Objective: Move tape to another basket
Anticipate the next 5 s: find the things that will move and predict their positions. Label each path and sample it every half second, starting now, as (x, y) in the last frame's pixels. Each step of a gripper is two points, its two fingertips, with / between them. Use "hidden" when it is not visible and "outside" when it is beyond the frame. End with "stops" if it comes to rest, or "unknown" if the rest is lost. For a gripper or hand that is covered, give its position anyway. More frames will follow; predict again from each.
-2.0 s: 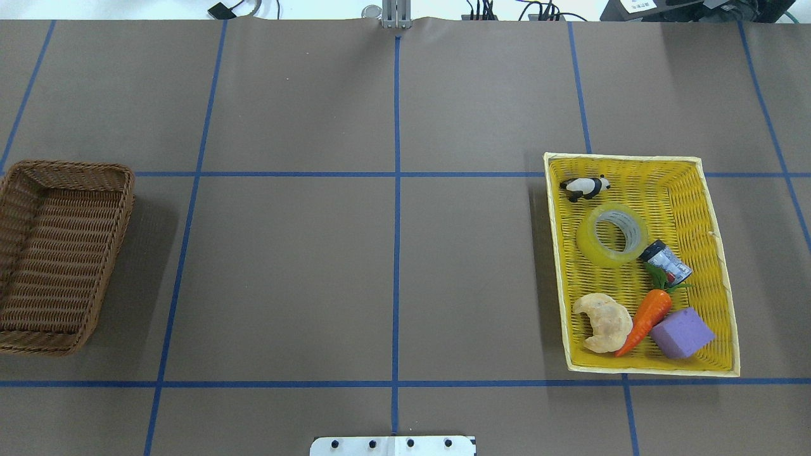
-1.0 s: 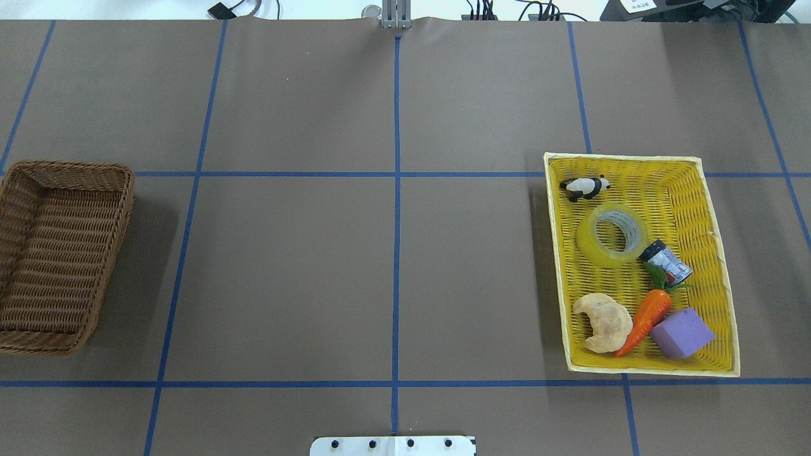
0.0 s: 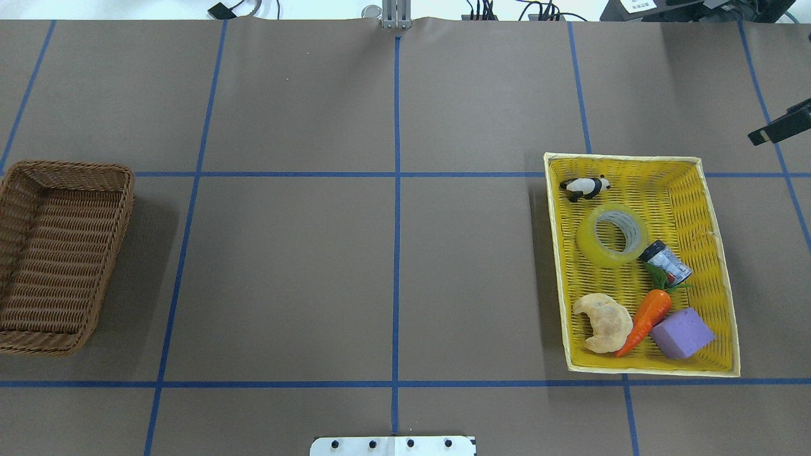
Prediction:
yellow tape roll: (612, 234) (612, 234) (612, 234) (612, 234) (610, 232) (616, 208) (585, 171) (503, 145) (420, 148) (365, 149) (322, 148)
robot's left gripper: outside outside outside outside outside outside outside outside outside (51, 76)/(84, 92) (182, 100)/(210, 111)
robot's right gripper: (749, 141)/(784, 118) (662, 178)/(698, 161) (623, 211)/(659, 194) (615, 231)/(646, 215) (619, 228)/(631, 222) (632, 203)/(641, 199) (607, 157)/(617, 154) (517, 143)/(527, 141) (437, 147)/(448, 147) (382, 147)/(394, 146) (342, 148)/(354, 147)

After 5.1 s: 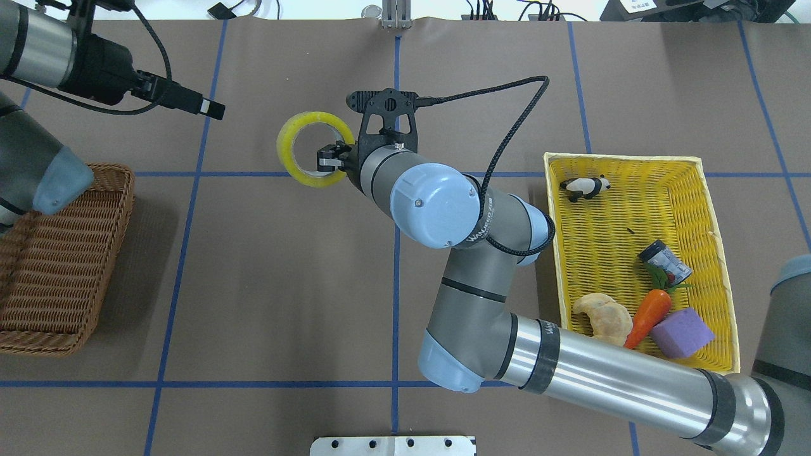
yellow tape roll: (317, 148) (297, 146) (285, 148) (283, 149) (282, 151) (278, 153) (261, 147) (244, 140) (202, 139) (122, 149) (42, 159)
robot's left gripper: (193, 103)/(221, 114) (231, 120)/(257, 132) (241, 130)/(266, 143) (250, 136)/(270, 147) (256, 139)/(271, 147) (252, 141)/(267, 149) (246, 142)/(261, 149) (229, 140)/(244, 146) (174, 121)/(189, 120) (64, 113)/(78, 104) outside/(6, 141)
robot's right gripper: (337, 147)/(349, 146) (318, 143)/(330, 143) (308, 146)/(320, 145) (305, 148)/(317, 147) (295, 155)/(339, 153) (304, 163)/(357, 160) (385, 115)/(435, 115) (530, 59)/(579, 52) (681, 54)/(729, 37) (806, 78)/outside outside

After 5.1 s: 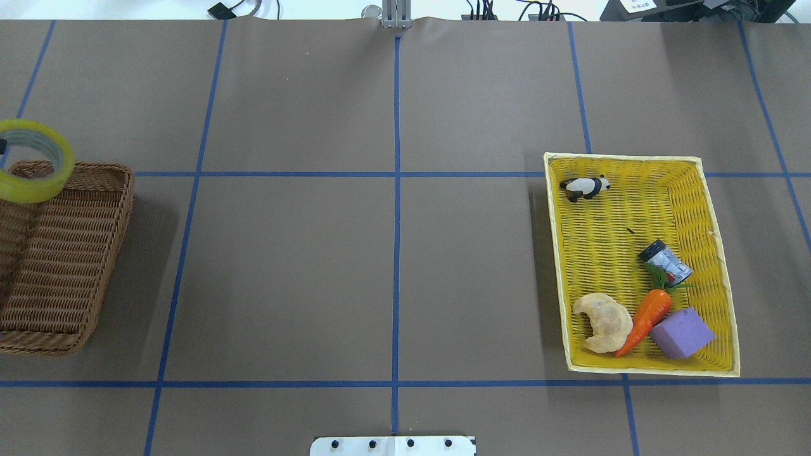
yellow tape roll: (30, 161) (21, 182) (13, 203) (24, 212) (46, 205) (81, 209) stops
robot's left gripper: outside/(1, 150) outside outside outside outside outside outside outside outside outside outside

